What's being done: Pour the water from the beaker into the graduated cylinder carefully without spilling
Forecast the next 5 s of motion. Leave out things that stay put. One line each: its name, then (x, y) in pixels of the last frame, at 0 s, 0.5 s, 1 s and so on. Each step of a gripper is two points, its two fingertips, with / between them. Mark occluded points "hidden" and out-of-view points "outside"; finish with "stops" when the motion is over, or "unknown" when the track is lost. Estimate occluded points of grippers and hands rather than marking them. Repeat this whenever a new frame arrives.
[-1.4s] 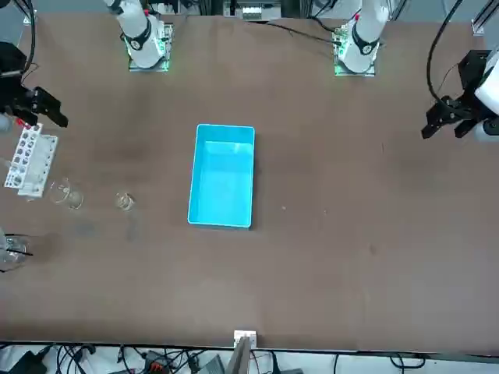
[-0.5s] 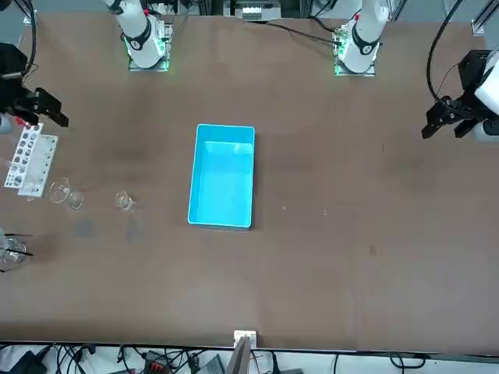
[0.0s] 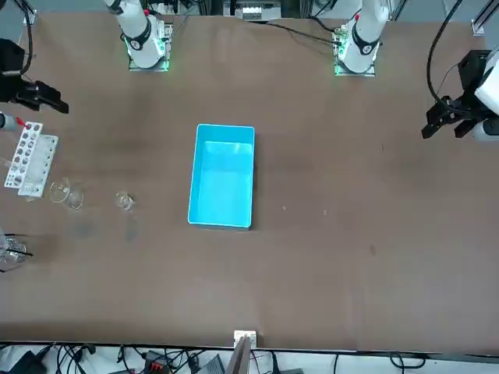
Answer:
left gripper: (67, 111)/(37, 109) (68, 122)/(40, 118) (68, 133)/(43, 126) (86, 153)/(69, 143) (123, 178)/(111, 165) (134, 190)/(125, 180) (130, 198)/(126, 174) (127, 204)/(128, 175) (127, 213)/(127, 185) (128, 214)/(128, 187) (123, 214)/(124, 187)

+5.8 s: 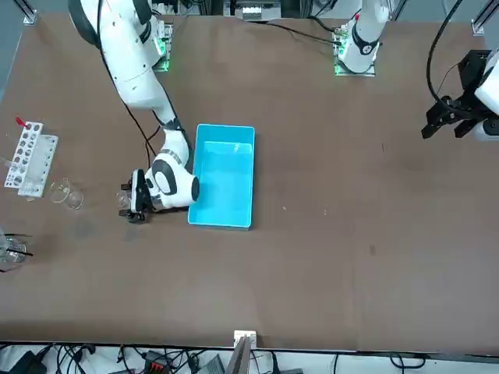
small glass beaker: (125, 201) (125, 201) (124, 200) (122, 197) (113, 190) (83, 182) (61, 178) (56, 178) hidden hidden hidden
left gripper: (120, 213)/(122, 187) (119, 212)/(121, 187) (118, 210)/(120, 188) (115, 206)/(118, 187) (106, 199)/(109, 179) (76, 192)/(81, 173) (57, 189)/(60, 170) (56, 189)/(55, 169) (59, 190)/(58, 170) (69, 189)/(66, 169) (71, 189)/(69, 168)

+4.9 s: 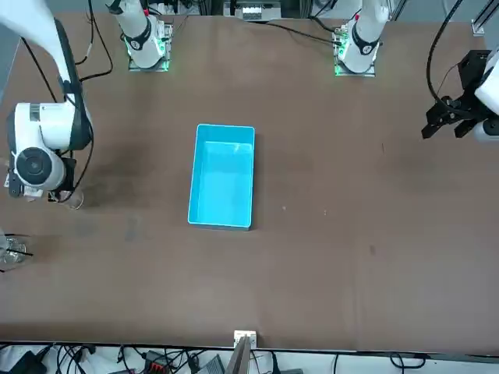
small glass beaker: hidden (74, 177) (71, 177) (69, 177) (66, 176) (65, 176) (64, 175) (64, 175) (63, 175) (61, 175) (60, 170)
left gripper: (70, 189)/(68, 168) (72, 189)/(71, 168) (68, 190)/(68, 168) (67, 191)/(66, 169) (66, 191)/(64, 169) (65, 190)/(63, 168) (64, 189)/(63, 168) (64, 189)/(62, 168) (63, 189)/(61, 167) (59, 188)/(58, 166) (58, 183)/(57, 162)

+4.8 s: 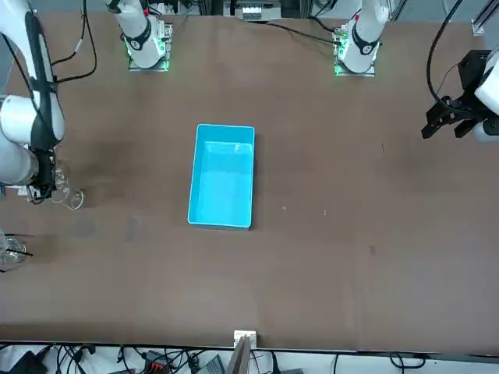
small glass beaker: (60, 175) (60, 166) (61, 168) (81, 177) (103, 184) (110, 187) (114, 190) (111, 192) (111, 194) stops
left gripper: (57, 187)/(56, 166) (60, 179)/(58, 158) (60, 180)/(59, 160) (77, 188)/(79, 168) (94, 194)/(100, 174) (101, 198)/(107, 178) (105, 200)/(111, 181) (101, 203)/(108, 183) (102, 204)/(108, 185) (102, 207)/(108, 186) (101, 208)/(107, 187)

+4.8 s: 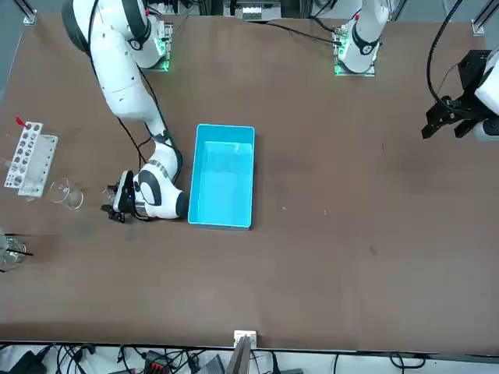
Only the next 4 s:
left gripper: (101, 208)/(108, 187) (101, 208)/(107, 186) (101, 209)/(105, 186) (98, 201)/(96, 180) (92, 185)/(82, 169) (86, 168)/(67, 158) (78, 152)/(52, 147) (74, 138)/(42, 138) (79, 130)/(48, 131)

